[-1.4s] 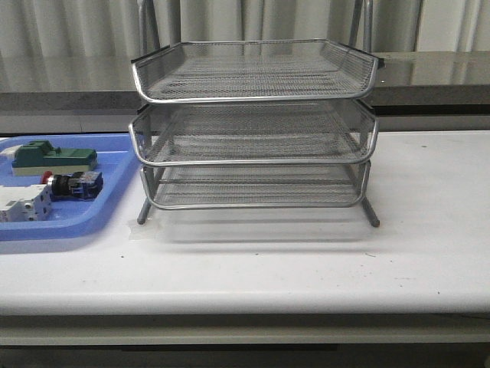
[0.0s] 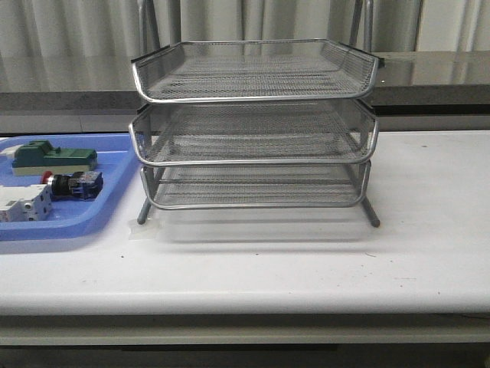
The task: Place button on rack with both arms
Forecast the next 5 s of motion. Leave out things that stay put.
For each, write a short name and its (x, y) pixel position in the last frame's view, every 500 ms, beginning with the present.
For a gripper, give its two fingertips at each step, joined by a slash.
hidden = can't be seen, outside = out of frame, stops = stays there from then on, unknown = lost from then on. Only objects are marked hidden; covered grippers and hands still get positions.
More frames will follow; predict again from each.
silver mesh rack tray: (253, 133) (253, 133) (253, 133) (253, 133) (253, 133) (253, 133) (253, 133) (253, 133) (252, 140) (253, 159) (253, 169)
robot's right gripper: outside outside outside outside (415, 115)/(455, 147) (357, 125)/(389, 154) (337, 128)/(365, 155) (340, 149)/(350, 158) (343, 157)/(353, 167) (377, 193)/(388, 203) (380, 191)/(408, 216)

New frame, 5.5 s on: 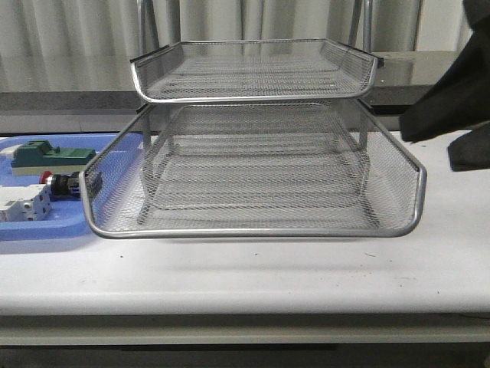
robot's right gripper: (414, 132)/(454, 161) outside outside stops

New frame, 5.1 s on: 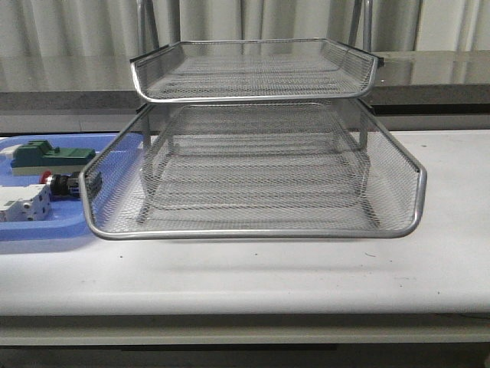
red push button switch: (72, 186) (72, 186) (72, 186) (72, 186) (72, 186) (72, 184) (71, 169) (66, 131) (35, 82) (78, 45) (176, 73)
robot's left gripper: outside (6, 68)/(36, 82) (56, 121)/(70, 137) (65, 140)/(76, 161) (68, 166)/(78, 187) (73, 186)/(83, 205) (77, 186)/(83, 196) (72, 131)/(80, 139) (44, 83)/(53, 92) (94, 36)/(103, 44) (205, 62)/(217, 73)

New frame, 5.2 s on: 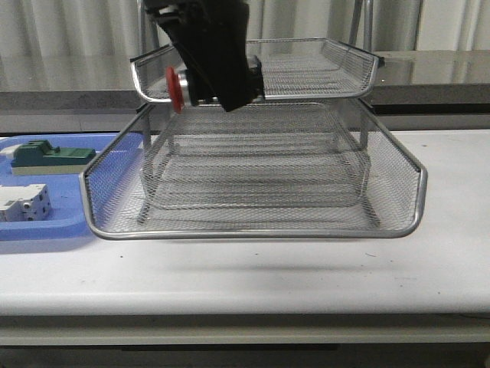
red push button switch: (215, 84) (244, 118) (248, 148) (251, 165) stops
robot's left gripper: (238, 84)/(252, 96) (266, 121)/(281, 134) (261, 128)/(282, 148) (246, 89)/(269, 103) outside outside outside outside outside stops

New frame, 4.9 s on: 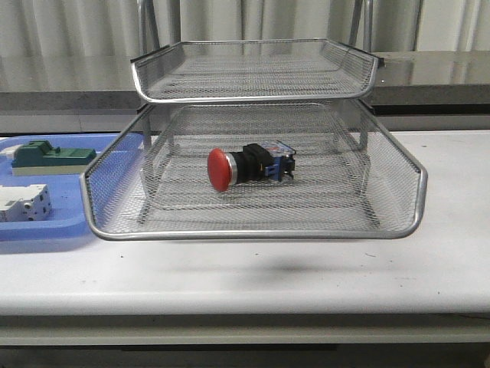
red push button switch: (251, 165) (251, 165) (251, 165) (251, 165) (251, 164) (253, 151) (255, 138) (253, 125) stops
silver mesh rack tray: (253, 169) (253, 169) (253, 169) (253, 169) (253, 168) (254, 157) (254, 146) (253, 135) stops
robot's right gripper: outside outside (385, 141)/(385, 141) (312, 252)/(312, 252) (306, 277)/(306, 277) (324, 235)/(324, 235) (341, 233)/(341, 233) (305, 187)/(305, 187) (311, 198)/(311, 198) (435, 129)/(435, 129) outside

